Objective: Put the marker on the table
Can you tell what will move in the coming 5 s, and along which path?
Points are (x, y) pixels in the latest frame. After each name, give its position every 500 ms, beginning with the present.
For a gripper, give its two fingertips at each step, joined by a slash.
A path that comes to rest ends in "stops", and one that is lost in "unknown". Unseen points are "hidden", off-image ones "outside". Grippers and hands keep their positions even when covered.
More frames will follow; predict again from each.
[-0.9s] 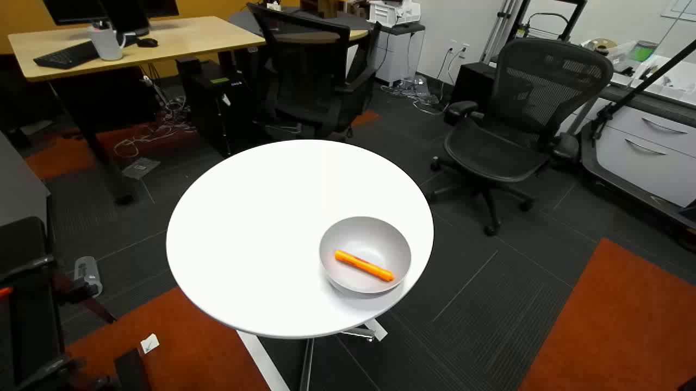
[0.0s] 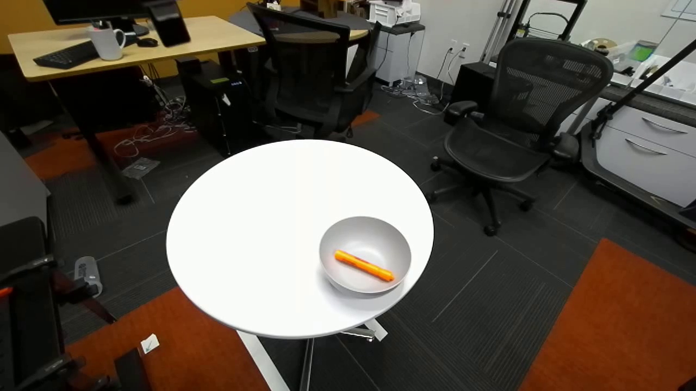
orange marker: (364, 266) (364, 266) (364, 266) (364, 266) (364, 266) (364, 266) (364, 266) (364, 267) (363, 267) (373, 252) (388, 200)
gripper: (183, 40)/outside (286, 115)/(278, 68) (322, 181)/(335, 136) (340, 223)/(363, 186) (340, 250)/(365, 217) (344, 269)/(368, 238) (348, 277)/(369, 246) (357, 281)/(371, 258) (366, 276)/(370, 269) (380, 264)/(383, 258) (399, 200)/(401, 193)

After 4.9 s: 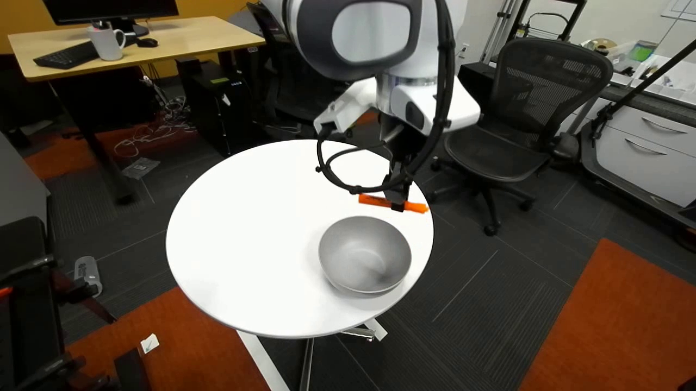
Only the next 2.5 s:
orange marker: (393, 203) (358, 182) (323, 161) (318, 185) (322, 197) (326, 203)
gripper: (399, 210)/(402, 203) (367, 161)/(368, 154) (330, 165)/(331, 160) (323, 191)/(323, 186) (333, 196)/(333, 189) (337, 202)/(336, 179)

